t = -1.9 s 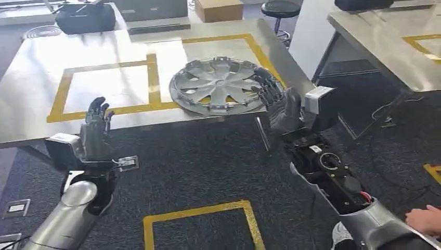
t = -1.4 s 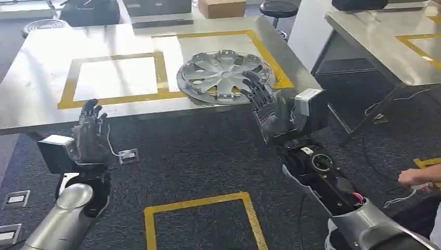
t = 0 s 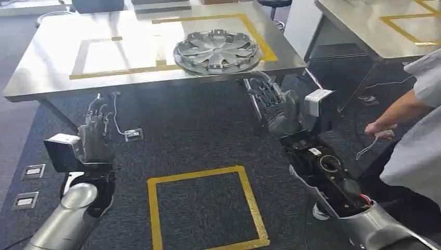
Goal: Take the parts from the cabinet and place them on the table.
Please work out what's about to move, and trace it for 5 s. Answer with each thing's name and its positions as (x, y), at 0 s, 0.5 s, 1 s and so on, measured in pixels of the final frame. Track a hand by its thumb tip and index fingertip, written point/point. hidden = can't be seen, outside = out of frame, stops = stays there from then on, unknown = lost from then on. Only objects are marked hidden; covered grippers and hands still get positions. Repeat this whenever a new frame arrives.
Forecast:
left robot hand: (110, 114)/(105, 99) (104, 113)/(97, 98) (98, 114)/(89, 99) (90, 116)/(81, 101) (101, 113)/(92, 99) (94, 116)/(84, 102) (91, 117)/(80, 102) (89, 117)/(79, 102) (94, 114)/(84, 100) (90, 117)/(79, 103) (87, 119)/(77, 104)
right robot hand: (288, 92)/(251, 73) (282, 92)/(246, 73) (276, 93)/(241, 74) (269, 94)/(234, 75) (277, 97)/(241, 77) (271, 95)/(236, 76) (270, 93)/(235, 74) (270, 92)/(234, 73) (273, 94)/(237, 74) (268, 93)/(232, 74) (267, 92)/(231, 74)
human hand: (374, 133)/(366, 132) (363, 121)/(355, 119) (365, 115)/(357, 113) (376, 114)/(368, 113) (430, 137)/(422, 134) (433, 140)/(425, 137) outside outside outside outside outside

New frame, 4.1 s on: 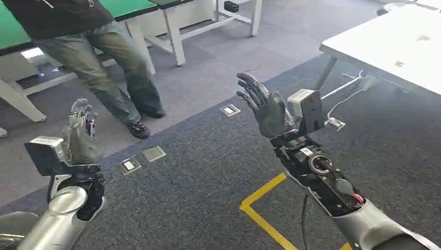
left robot hand: (95, 114)/(85, 100) (88, 118)/(77, 104) (88, 118)/(77, 104) (90, 117)/(81, 103) (95, 114)/(87, 99) (91, 115)/(82, 100) (93, 115)/(84, 101) (90, 120)/(80, 106) (94, 123)/(86, 108) (99, 122)/(92, 107) (99, 122)/(91, 108)

